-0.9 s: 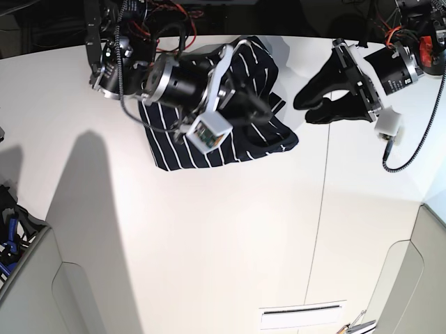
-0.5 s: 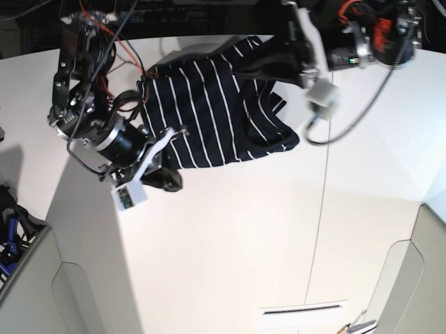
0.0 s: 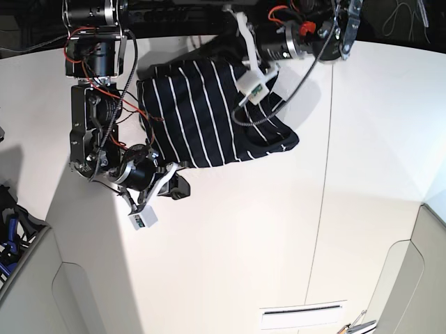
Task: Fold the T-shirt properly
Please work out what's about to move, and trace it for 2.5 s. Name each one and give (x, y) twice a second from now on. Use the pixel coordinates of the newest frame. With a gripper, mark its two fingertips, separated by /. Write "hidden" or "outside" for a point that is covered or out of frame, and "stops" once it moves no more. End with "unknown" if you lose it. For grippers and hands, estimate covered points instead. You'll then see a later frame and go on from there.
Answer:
navy T-shirt with white stripes: (217, 110) (222, 132) (240, 146) (243, 146) (246, 145) (249, 145)
robot's left gripper: (202, 53)/(201, 52) (255, 118)/(254, 118) (273, 164)/(272, 163) (281, 172)/(280, 171) (337, 121)/(336, 121) (356, 16)/(355, 15)
robot's right gripper: (189, 195)/(188, 195) (178, 183)/(178, 183) (192, 127)/(192, 127) (198, 135)/(198, 136) (139, 123)/(139, 123) (104, 30)/(104, 30)

